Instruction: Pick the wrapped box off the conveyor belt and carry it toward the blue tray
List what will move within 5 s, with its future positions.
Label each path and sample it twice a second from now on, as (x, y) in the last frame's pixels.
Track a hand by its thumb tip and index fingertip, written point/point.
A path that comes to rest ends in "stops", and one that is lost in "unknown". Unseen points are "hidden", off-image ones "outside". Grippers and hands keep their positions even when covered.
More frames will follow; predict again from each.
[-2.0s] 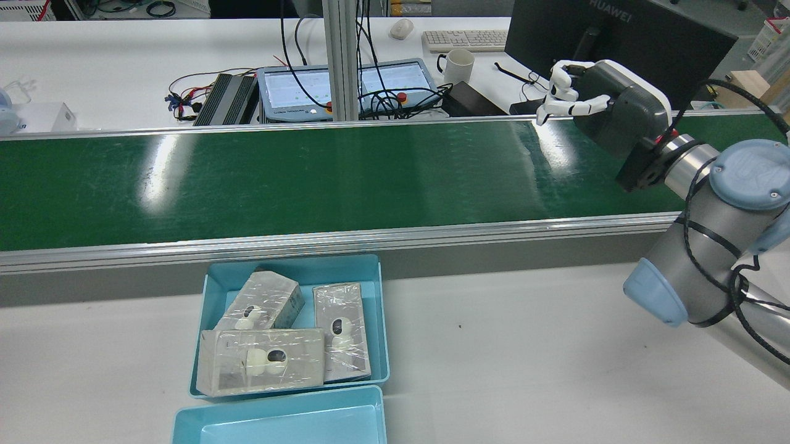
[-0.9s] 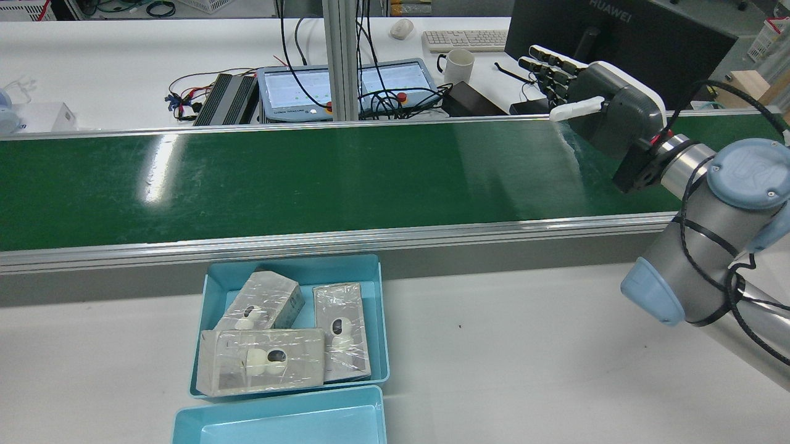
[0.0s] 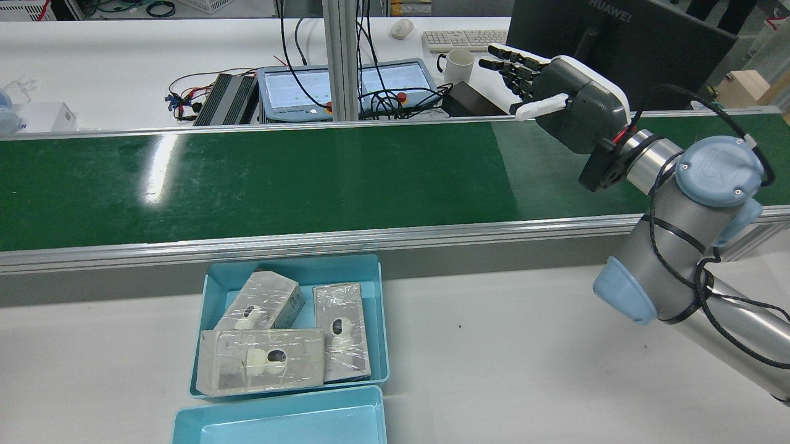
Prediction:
white plastic-wrapped box: hidden hidden hidden hidden (2, 180) (7, 175) (18, 168) (29, 163) (53, 160) (74, 158) (92, 157)
five-fingered robot hand: (517, 113)/(490, 47) (516, 115)/(486, 47) (522, 111)/(485, 46) (522, 110)/(485, 44) (519, 111)/(483, 47) (513, 112)/(479, 48) (500, 118)/(469, 53) (484, 127)/(455, 61) (468, 137)/(447, 67) stops

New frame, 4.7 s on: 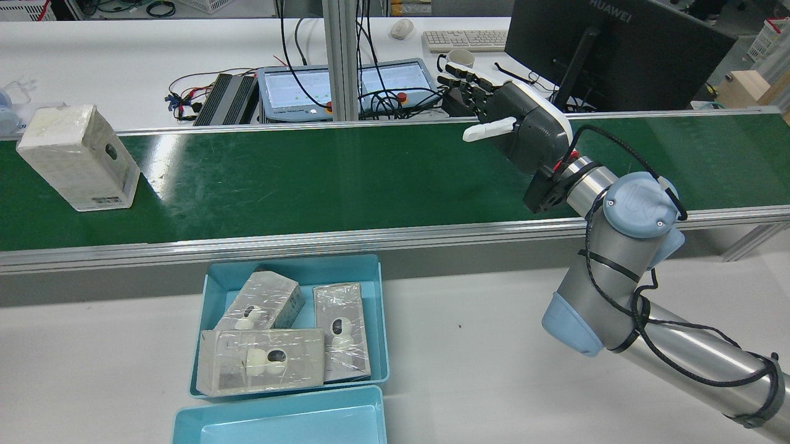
white plastic-wrapped box: (80, 158) (99, 157) (121, 156) (147, 155) (174, 153) (207, 152) (228, 151) (253, 150) (275, 150) (298, 149) (325, 147)
five-fingered robot hand: (464, 137)/(443, 65) (463, 138)/(444, 65) (462, 138)/(445, 66) (463, 139)/(445, 67) (464, 139)/(446, 68) (463, 139)/(446, 68) (463, 139)/(445, 68) (464, 140)/(444, 69) (460, 147)/(442, 78) (456, 154)/(439, 87) (456, 155)/(438, 88)

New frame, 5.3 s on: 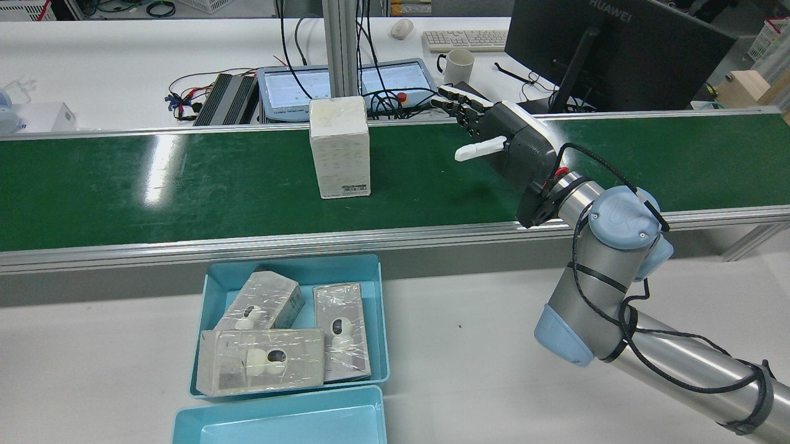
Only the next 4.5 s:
white plastic-wrapped box: (339, 147) (358, 146) (376, 145) (405, 144) (432, 143) (447, 143) (452, 146) (418, 133) (340, 205) (304, 234)
five-fingered robot hand: (456, 155)/(438, 88) (454, 157)/(437, 89) (453, 158)/(436, 91) (452, 161)/(436, 95) (452, 164)/(436, 97) (441, 165)/(432, 112) (449, 142)/(438, 113) (416, 109)/(408, 90) (335, 179)/(331, 147) (294, 238)/(286, 170)

